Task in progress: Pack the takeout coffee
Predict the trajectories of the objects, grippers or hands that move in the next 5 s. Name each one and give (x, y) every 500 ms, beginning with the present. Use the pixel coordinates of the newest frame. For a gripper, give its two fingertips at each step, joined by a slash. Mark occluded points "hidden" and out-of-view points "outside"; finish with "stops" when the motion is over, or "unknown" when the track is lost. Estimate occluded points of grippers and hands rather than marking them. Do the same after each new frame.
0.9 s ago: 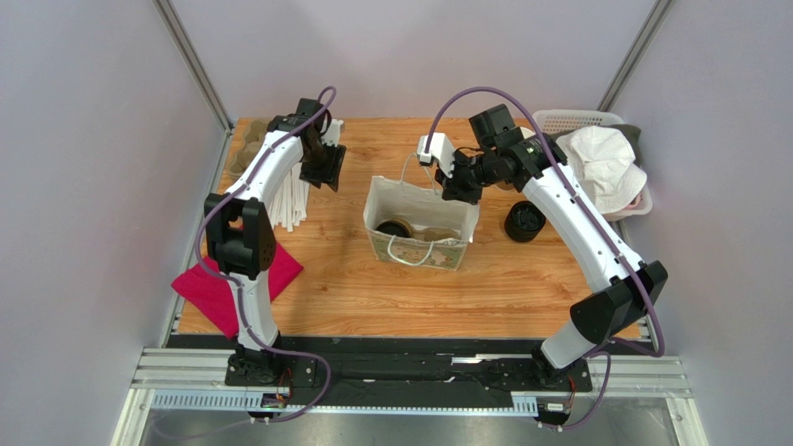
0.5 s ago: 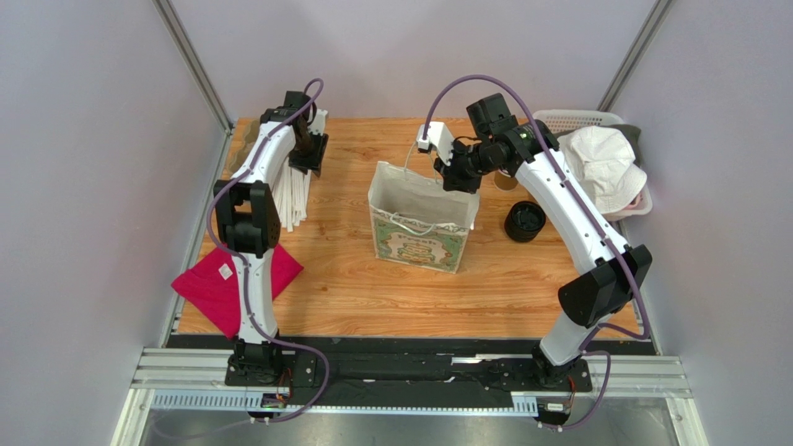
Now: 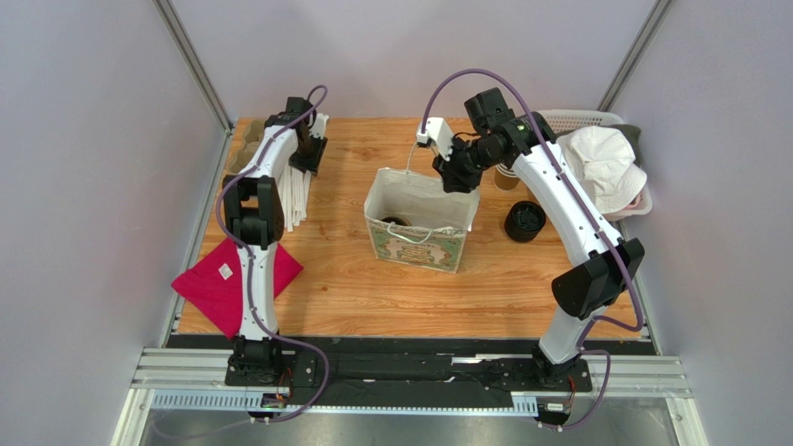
white wrapped straw: (306, 178) (306, 178) (311, 184) (322, 196) (324, 194) (332, 166) (358, 99) (386, 94) (394, 106) (396, 110) (413, 125)
robot's left gripper: (305, 172)/(316, 174) (308, 175)/(318, 178) (315, 181)/(321, 183) (325, 191)/(328, 192) (328, 194)/(328, 194) (332, 158)/(332, 158) (360, 90)/(360, 90) (387, 86)/(387, 86) (393, 98)/(393, 98) (396, 104)/(396, 104) (343, 90)/(358, 105)
robot's right gripper: (446, 190)/(448, 184) (444, 183)/(451, 165) (442, 178)/(452, 154) (443, 177)/(455, 153) (445, 175)/(458, 150) (443, 172)/(461, 142) (439, 154)/(463, 123) (435, 68)/(461, 41) (391, 74)/(412, 52) (395, 69)/(395, 69) (408, 90)/(408, 90)

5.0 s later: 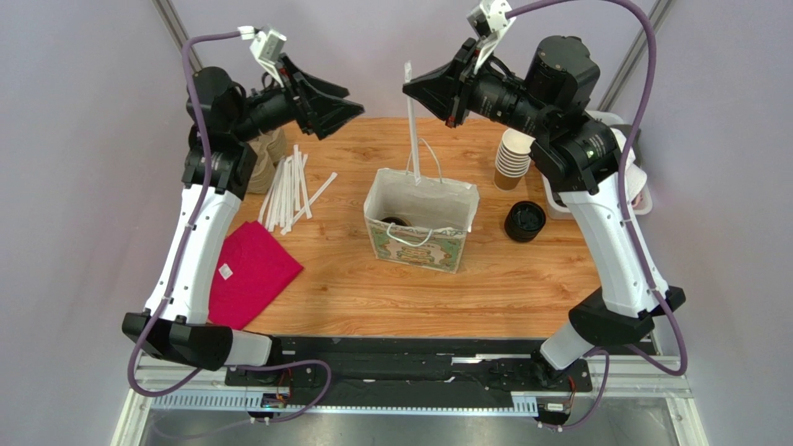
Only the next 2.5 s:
white wrapped straw: (413, 123) (431, 185) (434, 208) hidden hidden hidden
robot's left gripper: (348, 90)/(363, 106) (333, 117)/(352, 129) (330, 124)/(350, 137) (325, 130)/(350, 138) (304, 127)/(334, 137) (296, 206)/(325, 214)
robot's right gripper: (406, 85)/(406, 85) (411, 154)/(411, 154) (414, 192)/(414, 192) (407, 188)/(420, 160) (454, 123)/(489, 99) (512, 202)/(547, 198)

